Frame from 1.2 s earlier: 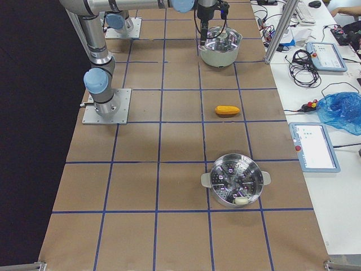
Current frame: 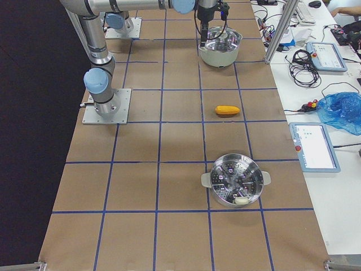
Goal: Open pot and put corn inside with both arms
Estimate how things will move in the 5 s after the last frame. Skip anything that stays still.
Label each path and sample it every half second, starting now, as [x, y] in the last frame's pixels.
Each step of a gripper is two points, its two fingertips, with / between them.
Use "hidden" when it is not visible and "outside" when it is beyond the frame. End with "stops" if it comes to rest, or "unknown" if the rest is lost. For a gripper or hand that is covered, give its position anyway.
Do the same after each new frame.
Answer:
yellow corn cob: [227, 110] [227, 110] [227, 110] [228, 109] [231, 105] [233, 97] [225, 69] [217, 47] [220, 41] [225, 35] [224, 39]
right gripper: [202, 47]/[202, 44] [214, 70]/[214, 67] [226, 93]/[226, 89] [235, 111]/[235, 106] [236, 109]/[235, 104] [236, 101]/[235, 96] [228, 74]/[227, 69] [218, 52]/[218, 47] [221, 45]/[221, 41] [227, 39]/[226, 35] [226, 39]/[225, 35]
left gripper: outside outside outside [233, 33]/[233, 29] [228, 35]/[228, 31] [225, 36]/[224, 32] [224, 36]/[223, 32] [223, 32]/[222, 29] outside outside outside

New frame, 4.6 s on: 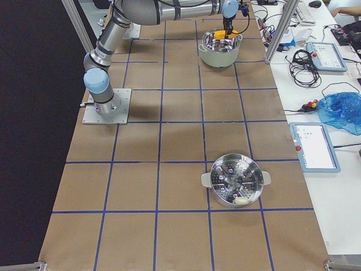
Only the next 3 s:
yellow corn cob: [226, 34] [224, 40] [222, 45] [221, 49] stops
right gripper: [227, 38]/[227, 34] [226, 40]/[225, 36] [224, 41]/[223, 37] [222, 42]/[222, 38] [219, 40]/[219, 36] [214, 42]/[214, 38] [209, 44]/[209, 40]

